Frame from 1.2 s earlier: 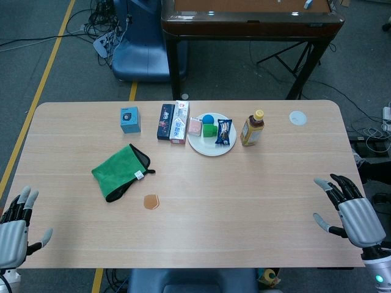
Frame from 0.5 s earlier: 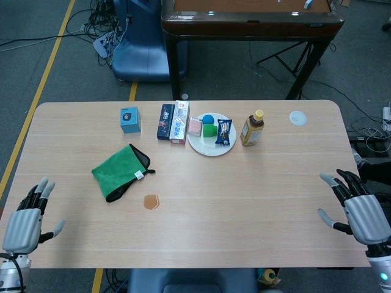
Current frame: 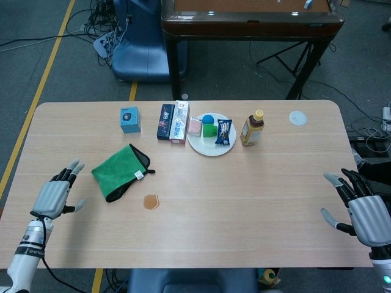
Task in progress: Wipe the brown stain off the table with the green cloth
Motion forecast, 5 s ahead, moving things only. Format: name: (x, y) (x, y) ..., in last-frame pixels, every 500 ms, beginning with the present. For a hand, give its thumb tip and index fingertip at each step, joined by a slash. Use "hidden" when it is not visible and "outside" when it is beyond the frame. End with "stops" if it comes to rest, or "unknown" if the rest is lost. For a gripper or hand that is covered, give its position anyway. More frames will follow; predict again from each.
green cloth: (121, 172) (121, 172) (122, 172) (126, 172) (129, 174) (132, 179) (141, 188) (152, 198) (159, 204) (149, 196) (158, 200)
left robot hand: (84, 200)/(83, 164) (94, 191)/(93, 159) (106, 187)/(106, 156) (115, 186)/(120, 156) (119, 187)/(125, 163) (123, 190)/(128, 171) (135, 199)/(139, 179) (147, 209)/(152, 190) (151, 214)/(158, 196) (140, 206)/(147, 189) (151, 211)/(157, 193)
right robot hand: (322, 209)/(324, 174) (325, 210)/(328, 174) (329, 210)/(333, 175) (332, 211)/(336, 175) (334, 211)/(339, 175) (335, 212)/(340, 176) (335, 212)/(340, 176) stops

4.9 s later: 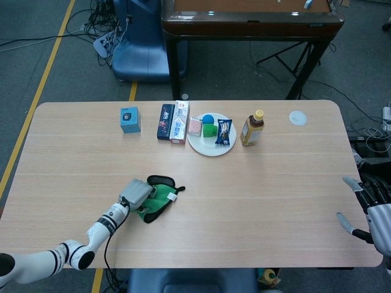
green cloth: (155, 198) (172, 207) (162, 191) (157, 182) (164, 203) (163, 201) (157, 176) (154, 167) stops
left robot hand: (147, 209)/(154, 191) (164, 218)/(171, 199) (155, 202)/(161, 183) (150, 195)/(155, 176) (157, 215)/(164, 196) (156, 212)/(162, 192) (149, 186)/(153, 163) (145, 177)/(149, 146) (120, 181)/(120, 147) (77, 200)/(70, 164) (55, 216)/(42, 179)
right robot hand: (337, 213)/(343, 177) (338, 214)/(344, 178) (339, 214)/(345, 178) (338, 214)/(344, 178) (337, 214)/(342, 177) (338, 213)/(343, 177) (339, 213)/(344, 177) (337, 213)/(343, 176) (329, 212)/(332, 176) (313, 215)/(311, 180) (302, 216)/(298, 183)

